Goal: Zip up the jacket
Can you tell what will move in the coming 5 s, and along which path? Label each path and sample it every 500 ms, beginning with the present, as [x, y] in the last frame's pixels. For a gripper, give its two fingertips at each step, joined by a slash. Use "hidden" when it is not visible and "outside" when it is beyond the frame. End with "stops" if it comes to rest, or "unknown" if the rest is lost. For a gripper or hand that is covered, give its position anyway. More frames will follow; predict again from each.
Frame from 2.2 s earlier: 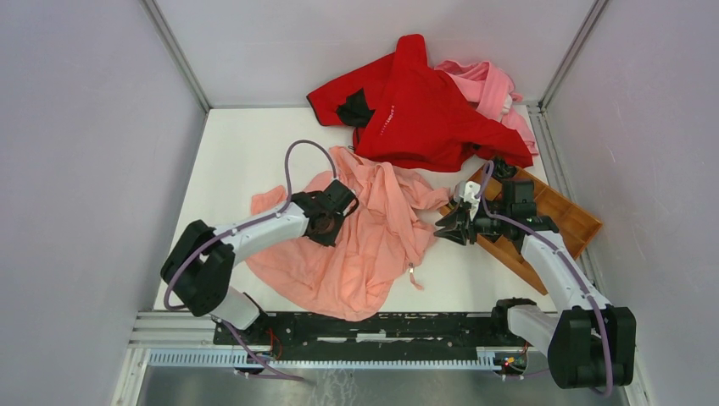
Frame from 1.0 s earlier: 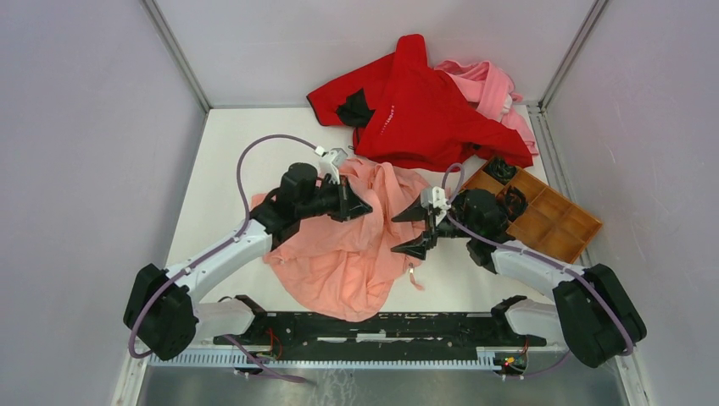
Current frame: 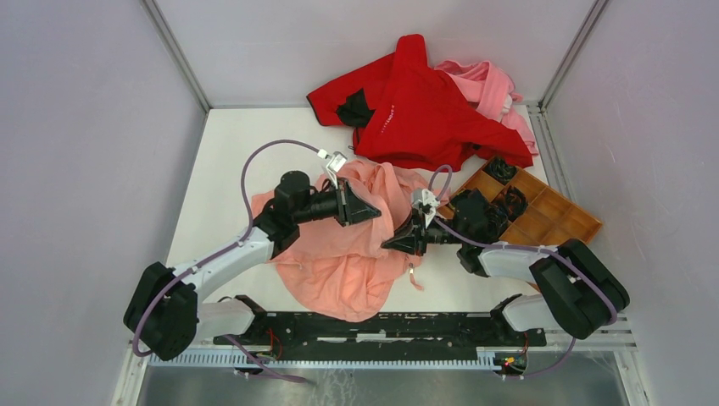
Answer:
robot's left gripper: [380, 212]/[380, 212] [360, 209]/[371, 212] [349, 247]/[359, 256] [366, 256]/[379, 265] [373, 255]/[384, 263] [377, 256]/[386, 263] [385, 260]/[385, 261] stops

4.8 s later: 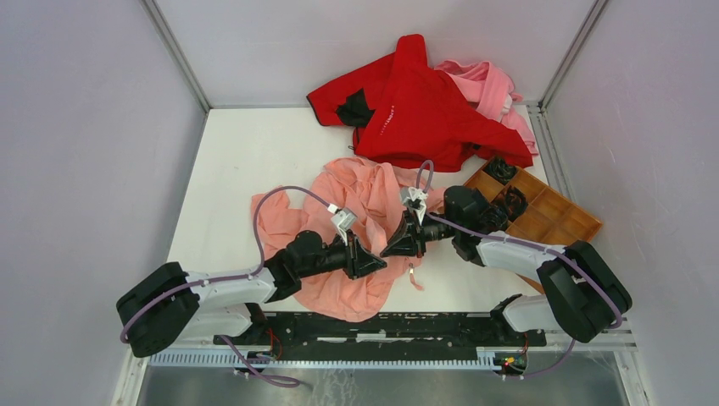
robot's right gripper: [380, 253]/[380, 253] [381, 253]/[381, 253] [381, 254]/[381, 253] [401, 241]/[400, 213] [420, 259]/[420, 233] [419, 259]/[420, 247] [415, 258]/[417, 250] [414, 262]/[415, 256] [413, 261]/[415, 255] [412, 256]/[413, 252] [412, 251]/[412, 251]

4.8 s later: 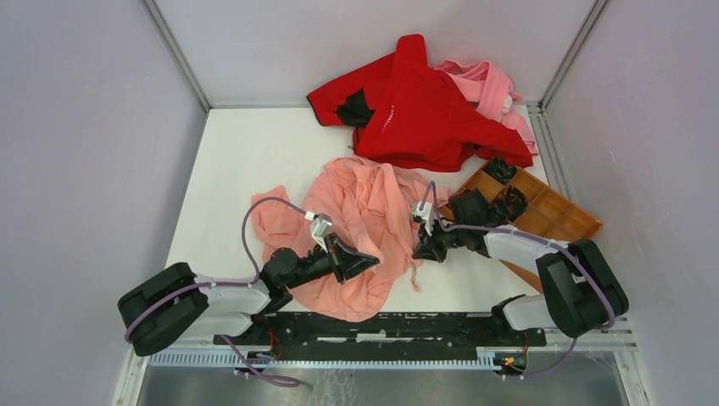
robot's left gripper: [379, 258]/[379, 258] [380, 259]/[380, 259] [389, 252]/[389, 252] [394, 248]/[394, 248] [387, 237]/[387, 237] [384, 236]/[384, 236] [387, 245]/[387, 245] [390, 250]/[390, 250] [392, 251]/[392, 251] stops
robot's right gripper: [413, 255]/[413, 255] [412, 249]/[412, 249] [412, 247]/[412, 247] [411, 239]/[411, 239] [409, 234]/[409, 234] [407, 233]/[407, 233] [407, 241]/[407, 241] stops

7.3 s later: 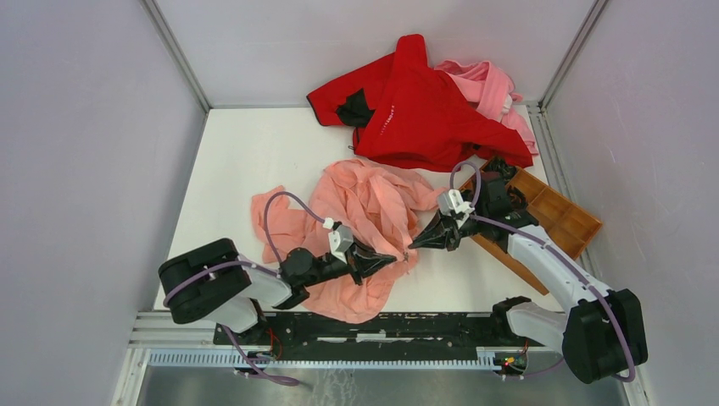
robot's left gripper: [396, 256]/[396, 256] [383, 234]/[383, 234] [387, 232]/[387, 232] stops
robot's right gripper: [409, 244]/[409, 244] [407, 228]/[407, 228] [405, 221]/[405, 221] stops

